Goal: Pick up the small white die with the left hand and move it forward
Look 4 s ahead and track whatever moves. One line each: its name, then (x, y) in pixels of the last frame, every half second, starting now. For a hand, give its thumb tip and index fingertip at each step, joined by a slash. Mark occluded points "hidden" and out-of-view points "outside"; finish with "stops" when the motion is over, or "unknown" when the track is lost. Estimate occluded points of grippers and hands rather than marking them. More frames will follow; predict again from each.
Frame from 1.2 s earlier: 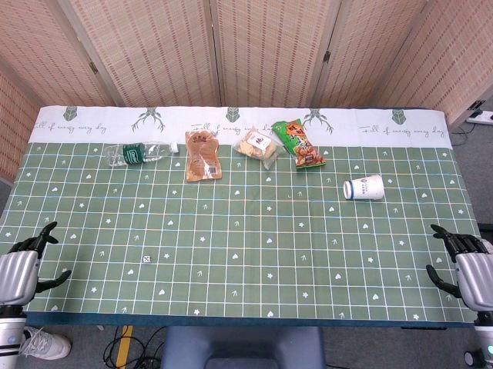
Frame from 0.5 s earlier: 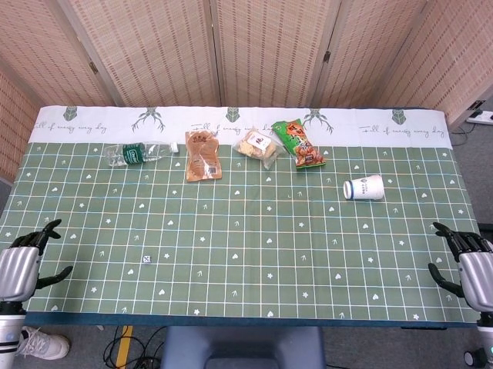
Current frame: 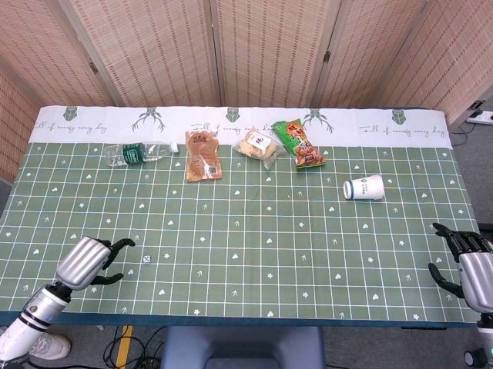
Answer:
small white die: (146, 259) (146, 259) (146, 259) (146, 258) (146, 257) (147, 255) (150, 249) (183, 220) (195, 190)
left robot hand: (122, 275)/(135, 244) (144, 274)/(155, 252) (150, 264)/(156, 249) (148, 261)/(152, 250) (147, 263)/(151, 252) (147, 260)/(150, 251) (150, 254)/(152, 246) (166, 233)/(165, 188) (152, 235)/(150, 183)

